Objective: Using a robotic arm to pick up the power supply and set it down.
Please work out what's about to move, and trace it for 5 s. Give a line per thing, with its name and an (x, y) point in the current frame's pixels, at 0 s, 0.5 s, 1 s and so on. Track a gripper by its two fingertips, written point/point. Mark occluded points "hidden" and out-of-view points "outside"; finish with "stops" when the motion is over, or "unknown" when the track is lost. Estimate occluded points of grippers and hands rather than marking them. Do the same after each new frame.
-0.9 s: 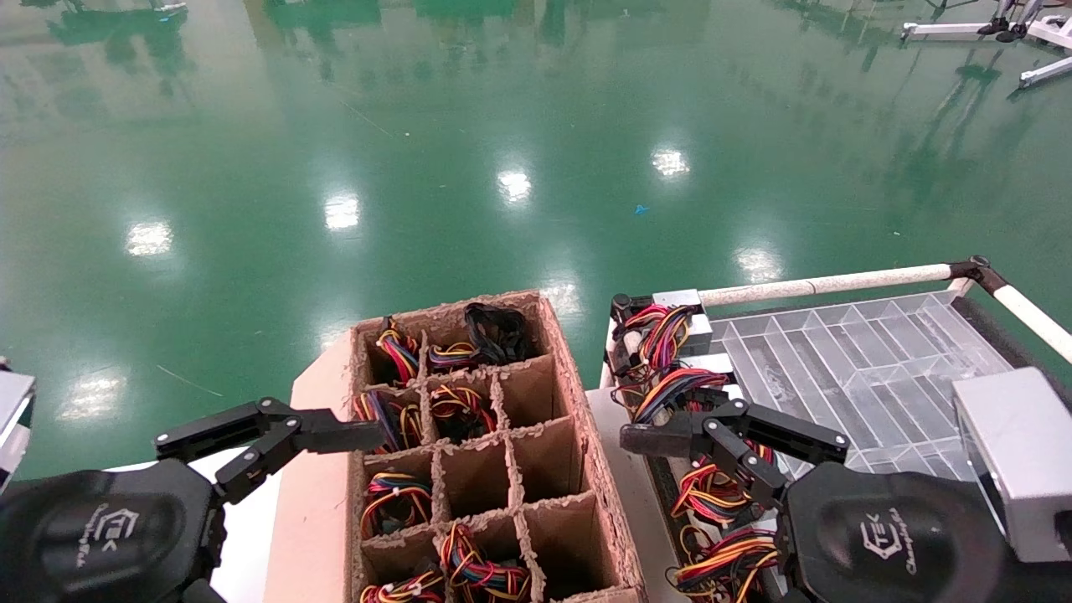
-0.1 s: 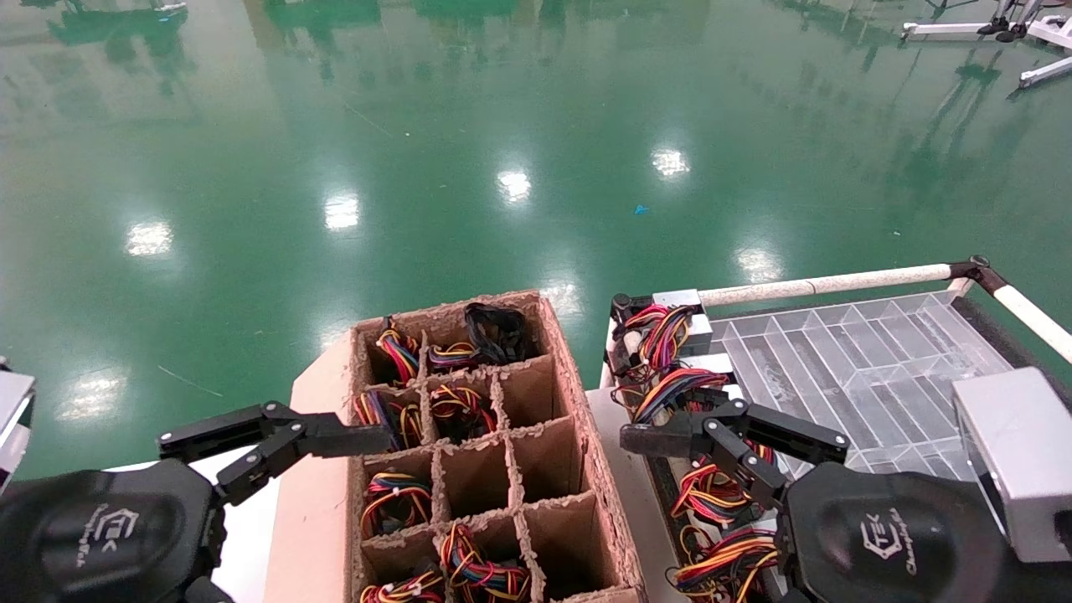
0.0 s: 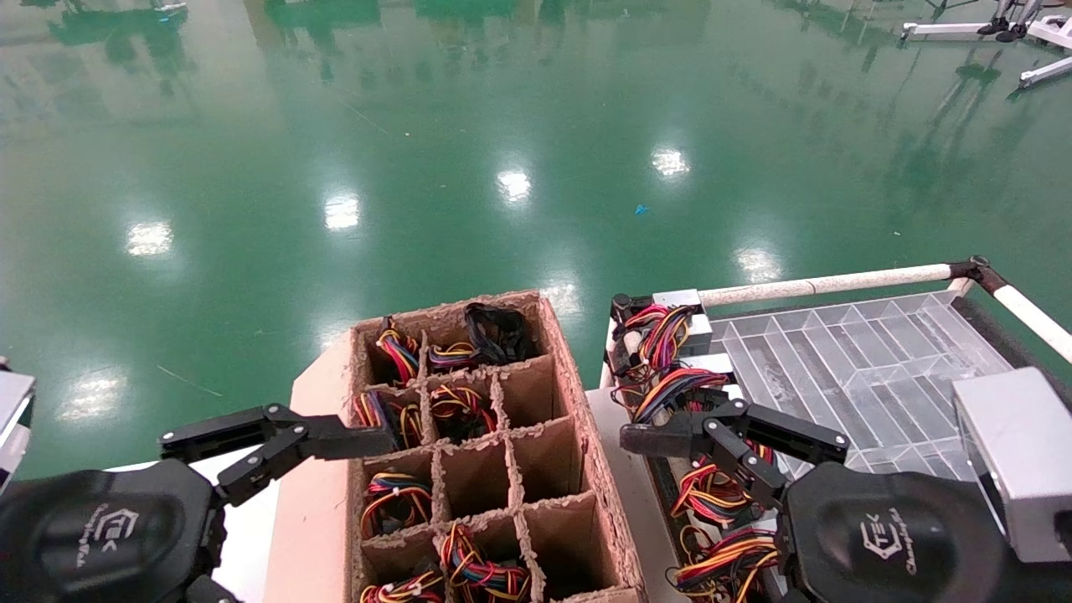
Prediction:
robot's left gripper: outside/(386, 437) (399, 583)/(400, 456) (412, 538)/(412, 489) (414, 519)/(414, 505) (413, 535)/(412, 491) (401, 580)/(401, 458) outside/(386, 437) outside/(382, 433) stops
robot's right gripper: outside/(633, 479) outside/(633, 479) outside/(633, 478) (618, 525)/(636, 417) (570, 433)/(601, 366) (497, 393)/(532, 340) (472, 377)/(506, 331) (471, 371)/(496, 339) (478, 369)/(488, 357) (484, 349)/(487, 345) (495, 280)/(499, 277)

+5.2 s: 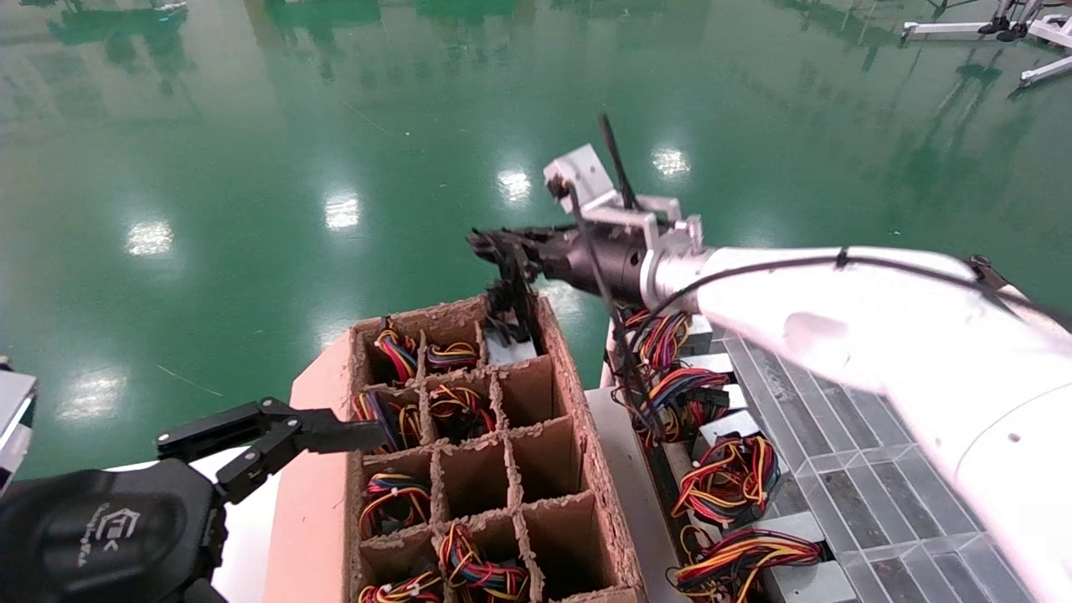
grey power supply with black cables: (514, 343) (496, 276) (565, 198) (657, 234) (749, 270) (742, 280) (734, 290) (729, 300) (729, 310) stops
robot's right gripper: (494, 247)/(498, 245) (490, 138)/(495, 137) (591, 29)/(595, 28) (740, 43)/(745, 42) (777, 135)/(782, 133) (766, 170)/(770, 169) (758, 197)/(762, 197) (757, 195)/(761, 195) (764, 212)/(768, 212) (762, 211)/(770, 211) (723, 195)/(749, 196)

